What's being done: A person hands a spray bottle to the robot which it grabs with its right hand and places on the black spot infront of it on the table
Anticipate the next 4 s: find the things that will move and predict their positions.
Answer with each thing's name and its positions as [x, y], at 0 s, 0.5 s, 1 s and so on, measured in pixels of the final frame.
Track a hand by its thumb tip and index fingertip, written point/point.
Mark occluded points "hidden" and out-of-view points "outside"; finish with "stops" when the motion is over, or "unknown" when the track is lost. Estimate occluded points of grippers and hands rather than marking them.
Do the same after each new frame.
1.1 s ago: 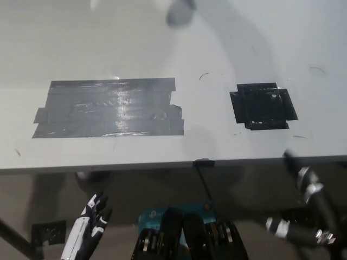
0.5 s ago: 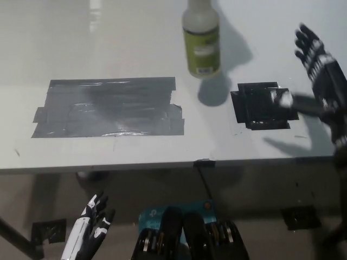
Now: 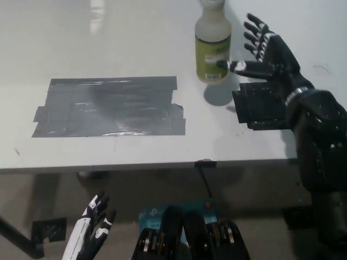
spray bottle with green label: [213, 36] [226, 35] [222, 32] [222, 14] [250, 35] [271, 59] [274, 67] [270, 72] [271, 74]
left robot hand: [114, 210]/[104, 191] [118, 212]/[105, 189] [118, 213]/[106, 189] [119, 209]/[106, 184] [118, 208]/[106, 184] [118, 206]/[105, 184] [118, 204]/[105, 184] [118, 201]/[105, 182] [117, 198]/[105, 179]
right robot hand: [217, 63]/[248, 14] [199, 47]/[229, 6] [193, 54]/[218, 24] [196, 17]/[222, 6] [225, 39]/[248, 31] [246, 64]/[269, 59] [249, 74]/[272, 70] [249, 96]/[272, 77] [265, 120]/[280, 86]

